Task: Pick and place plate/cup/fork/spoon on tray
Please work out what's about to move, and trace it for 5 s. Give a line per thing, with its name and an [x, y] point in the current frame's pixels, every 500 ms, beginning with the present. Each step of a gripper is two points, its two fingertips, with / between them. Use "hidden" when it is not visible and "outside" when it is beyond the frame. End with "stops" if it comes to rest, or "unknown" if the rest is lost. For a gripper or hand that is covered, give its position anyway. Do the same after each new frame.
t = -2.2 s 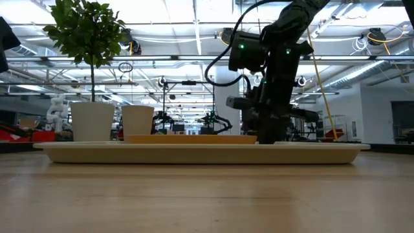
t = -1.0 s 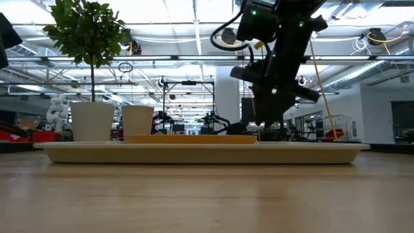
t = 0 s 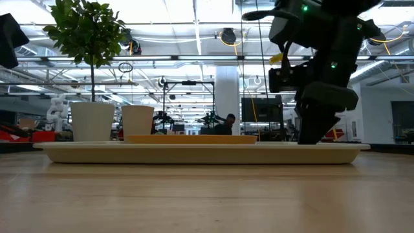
spoon with orange handle: hidden hidden hidden hidden hidden hidden hidden hidden hidden [12, 130] [53, 117]
robot's left gripper: [12, 66]/outside [34, 61]/[14, 46] [36, 59]/[15, 43] [36, 58]/[14, 43] outside outside outside outside outside outside [49, 129]/[46, 129]
robot's right gripper: [300, 154]/[300, 154] [285, 153]/[285, 153] [284, 152]/[284, 152] [278, 124]/[278, 124] [278, 55]/[278, 55] [279, 38]/[279, 38] [277, 34]/[277, 34] [277, 34]/[277, 34] [274, 33]/[274, 33] [249, 23]/[249, 23] [176, 41]/[176, 41]

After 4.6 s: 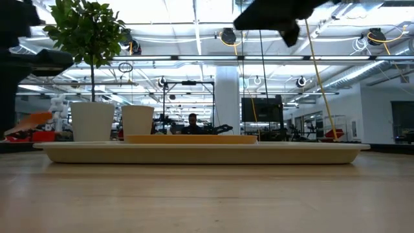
spoon with orange handle: [12, 130] [63, 113] [93, 101] [104, 98] [109, 98] [130, 94] [150, 91] [241, 69] [308, 80] [307, 99] [298, 119]
robot's left gripper: [10, 138]/[8, 139] [60, 120]/[58, 120] [94, 105]/[94, 105] [100, 104]/[98, 104] [101, 103]/[100, 103] [107, 99]/[107, 99] [117, 89]/[111, 90] [107, 75]/[101, 76] [123, 75]/[121, 75] [127, 75]/[125, 74] [128, 74]/[125, 74]
robot's right gripper: [239, 23]/[239, 23] [161, 47]/[161, 47] [134, 54]/[146, 66] [130, 59]/[150, 75] [133, 77]/[151, 88] [142, 86]/[143, 86] [165, 89]/[165, 89] [255, 45]/[255, 45] [334, 55]/[334, 55] [324, 77]/[324, 77] [312, 100]/[312, 100]

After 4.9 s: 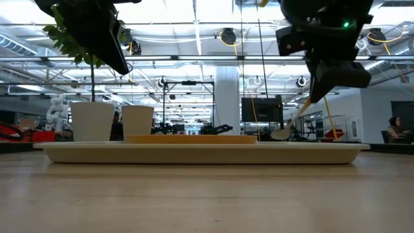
spoon with orange handle: [298, 116] [297, 127] [297, 138] [297, 144] [299, 140] [320, 131] [319, 141] [317, 144] [309, 148] stops
robot's left gripper: [128, 74]/[125, 74] [129, 73]/[127, 73] [130, 73]/[127, 72] [130, 73]/[128, 72] [130, 73]/[128, 72] [138, 74]/[136, 73] [142, 73]/[141, 72] [142, 73]/[141, 72] [142, 73]/[141, 72] [144, 71]/[142, 71] [150, 67]/[148, 66]
robot's right gripper: [313, 97]/[313, 97] [311, 117]/[311, 117] [317, 135]/[316, 133] [323, 146]/[322, 144] [327, 141]/[327, 140] [345, 128]/[345, 128] [344, 137]/[345, 134] [347, 143]/[352, 135] [361, 144]/[361, 136] [307, 103]/[311, 103] [267, 116]/[267, 116]

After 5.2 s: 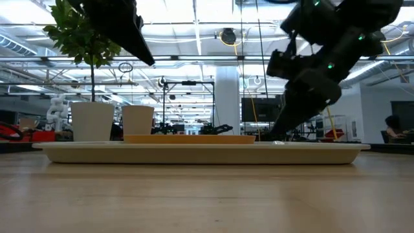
robot's left gripper: [155, 64]/[153, 63] [160, 60]/[159, 58] [162, 58]/[161, 56] [162, 58]/[161, 57] [162, 58]/[161, 57] [162, 58]/[161, 57] [162, 58]/[161, 56] [163, 57]/[161, 56] [166, 54]/[165, 53] stops
robot's right gripper: [273, 133]/[273, 133] [274, 147]/[274, 147] [270, 155]/[270, 155] [274, 157]/[274, 157] [281, 161]/[281, 161] [277, 144]/[277, 144] [284, 146]/[284, 146] [295, 150]/[295, 150] [296, 153]/[296, 153] [291, 158]/[291, 158] [292, 155]/[292, 155]

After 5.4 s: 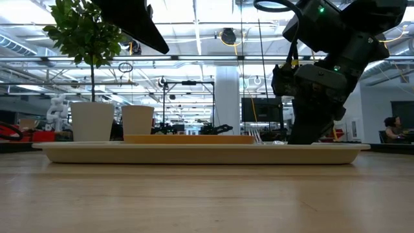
robot's left gripper: [168, 52]/[167, 51] [168, 52]/[167, 51] [168, 52]/[167, 51] [168, 52]/[167, 51] [171, 45]/[170, 43] [152, 23]/[152, 23] [126, 39]/[126, 39] [120, 40]/[120, 40] [120, 41]/[119, 41] [119, 41]/[118, 41] [110, 50]/[110, 50]
robot's right gripper: [290, 154]/[290, 154] [290, 153]/[290, 153] [287, 152]/[287, 152] [282, 145]/[282, 145] [274, 100]/[274, 100] [274, 41]/[274, 41] [297, 59]/[297, 59] [299, 65]/[299, 65] [304, 78]/[304, 78] [311, 74]/[311, 74] [323, 73]/[323, 73]

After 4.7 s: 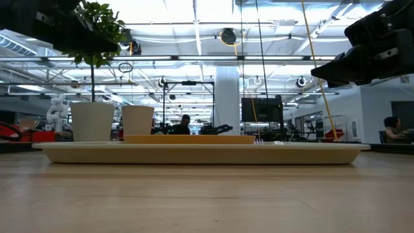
robot's left gripper: [117, 48]/[117, 47] [104, 57]/[103, 57] [94, 51]/[94, 51] [91, 50]/[90, 50] [89, 44]/[88, 44] [85, 40]/[85, 40] [89, 44]/[88, 44] [96, 51]/[96, 51] [100, 56]/[99, 56] stops
robot's right gripper: [314, 74]/[314, 74] [330, 75]/[330, 75] [334, 67]/[334, 67] [336, 59]/[336, 59] [335, 53]/[335, 53] [335, 51]/[335, 51] [335, 50]/[335, 50] [334, 45]/[334, 45] [334, 45]/[334, 45] [335, 55]/[335, 55] [335, 56]/[335, 56]

